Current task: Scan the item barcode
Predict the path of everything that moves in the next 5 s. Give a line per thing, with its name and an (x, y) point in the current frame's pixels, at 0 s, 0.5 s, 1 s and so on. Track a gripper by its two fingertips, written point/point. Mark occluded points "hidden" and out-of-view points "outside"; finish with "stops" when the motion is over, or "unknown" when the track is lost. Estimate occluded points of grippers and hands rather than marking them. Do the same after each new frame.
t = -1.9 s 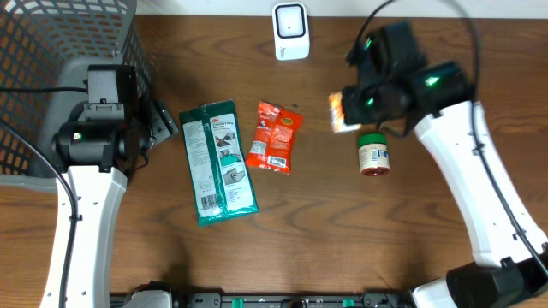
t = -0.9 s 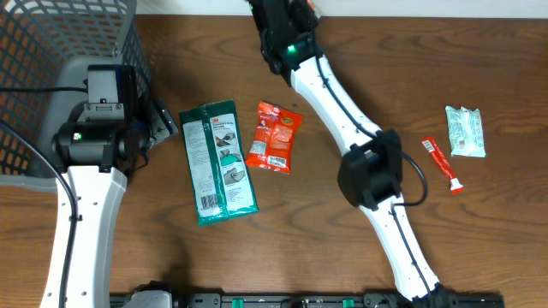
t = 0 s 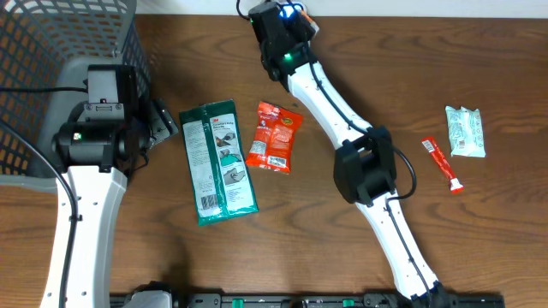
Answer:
small orange box: (303, 17) (401, 79) (435, 107) (454, 137) (446, 143) (442, 143) (442, 143) hidden hidden hidden hidden
jar with green lid: hidden (373, 155) (373, 155) (373, 155) (373, 155) (373, 155) (373, 155) (373, 155) (375, 150) (379, 135) (381, 126)
robot's right gripper: (304, 24)/(304, 24) (370, 52)/(370, 52) (441, 94)/(441, 94) (463, 137)/(463, 137) (437, 139)/(471, 146) (403, 120)/(435, 129) (362, 129)/(400, 129) (354, 149)/(388, 147) (358, 150)/(381, 149) (366, 121)/(392, 120) (369, 104)/(396, 104)

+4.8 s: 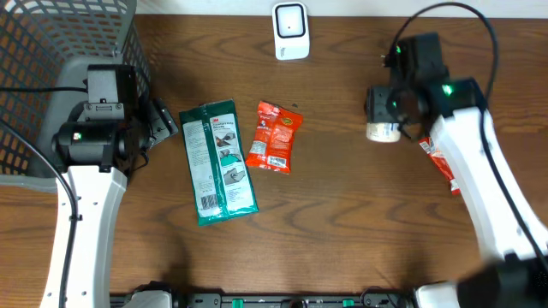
jar with green lid: (383, 125) (378, 128) (374, 134) (371, 141) (370, 144) stops
robot's right gripper: (369, 105)/(396, 105) (367, 120)/(392, 121) (360, 123)/(384, 124) (355, 125)/(394, 127) (368, 123)/(412, 131) (355, 116)/(389, 130) (365, 124)/(395, 144) (366, 133)/(387, 147) (361, 142)/(389, 141) (356, 132)/(394, 135) (358, 144)/(388, 148)

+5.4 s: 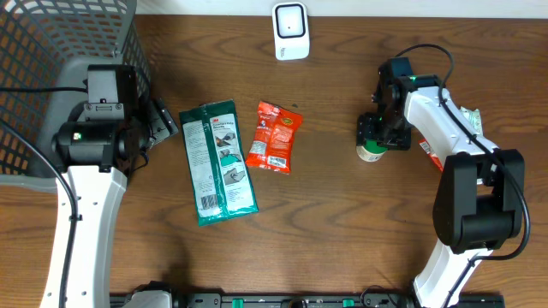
jar with green lid: (372, 146) (365, 143) (341, 79) (308, 31) (290, 13) (289, 12) (315, 36) (375, 111) (401, 129) (426, 146) (428, 145)
robot's right gripper: (358, 143)/(386, 147) (352, 139)/(374, 142) (328, 81)/(354, 81) (283, 21)/(309, 18) (275, 3)/(298, 2) (281, 3)/(304, 3) (305, 35)/(332, 30) (362, 110)/(389, 108) (407, 144)/(431, 149) (410, 143)/(446, 153) (364, 107)/(400, 114)

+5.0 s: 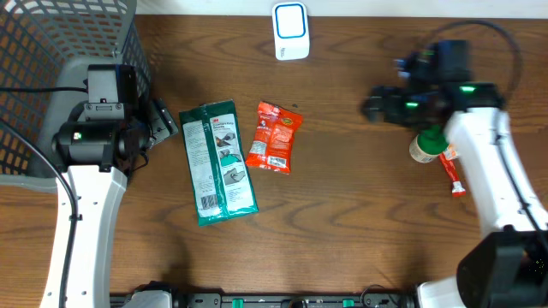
red snack pouch: (274, 138) (274, 138) (274, 138) (275, 138) (276, 138) (277, 139) (277, 139) (277, 139) (282, 144) (297, 160) (300, 164)
robot's left gripper: (125, 135)/(162, 118) (122, 131)/(166, 111) (223, 126)/(225, 126) (249, 143)/(250, 143) (253, 146)/(254, 146) (260, 145)/(261, 145) (259, 147)/(260, 147) (258, 148)/(259, 148) (256, 148)/(260, 148) (268, 159)/(275, 159) (290, 183)/(294, 184)
robot's right gripper: (351, 106)/(387, 111) (289, 124)/(324, 121) (309, 120)/(339, 120) (301, 131)/(322, 132) (296, 138)/(312, 141) (296, 138)/(313, 141) (286, 138)/(301, 139) (278, 140)/(293, 140) (280, 142)/(283, 141) (299, 164)/(307, 165) (301, 151)/(328, 157)

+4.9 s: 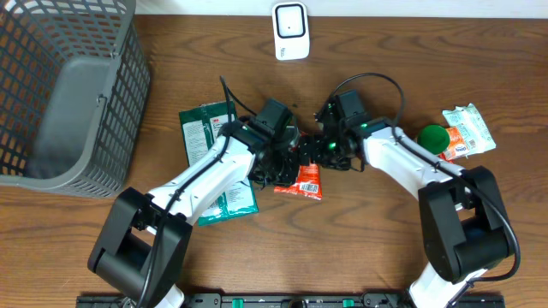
red snack pouch: (300, 164) (301, 162) (302, 161) (304, 162) (305, 162) (308, 141) (298, 122) (293, 123) (287, 124) (265, 87) hidden
robot's left gripper: (290, 180)/(294, 181) (274, 185)/(278, 185) (270, 176)/(273, 176) (291, 182)/(293, 182) (282, 183)/(284, 183) (260, 155)/(272, 155) (271, 140)/(293, 151) (281, 138)/(300, 151) (291, 142)/(293, 143) (263, 116)/(266, 117) (268, 20)/(272, 21)
robot's right gripper: (293, 158)/(319, 162) (304, 146)/(328, 151) (294, 148)/(316, 151) (295, 149)/(316, 151) (300, 156)/(303, 156) (312, 144)/(312, 144) (305, 118)/(305, 118) (302, 118)/(302, 118) (299, 119)/(300, 119) (326, 128)/(338, 136) (322, 170)/(358, 172)

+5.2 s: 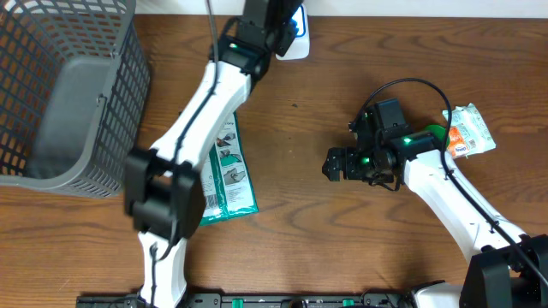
red snack pouch: hidden (298, 10) (298, 10) hidden (351, 134) (382, 161) (397, 174) stops
green and white 3M package: (218, 162) (218, 162) (218, 162) (218, 162) (218, 162) (218, 162) (218, 162) (218, 162) (219, 161) (233, 160) (263, 165)
robot's left gripper: (278, 10)/(281, 12) (284, 17)/(286, 19) (284, 17)/(285, 19) (268, 2)/(270, 4) (327, 115)/(330, 115) (359, 148)/(388, 159) (238, 116)/(240, 116) (181, 144)/(183, 144) (189, 163)/(191, 162) (205, 163)/(207, 162) (241, 167)/(242, 167)
robot's right gripper: (324, 170)/(360, 171) (325, 169)/(361, 171) (325, 169)/(361, 171) (323, 168)/(360, 170) (405, 120)/(444, 132) (415, 121)/(454, 135) (372, 123)/(406, 127) (301, 147)/(332, 140) (295, 156)/(326, 150) (295, 155)/(328, 149) (297, 159)/(326, 157)

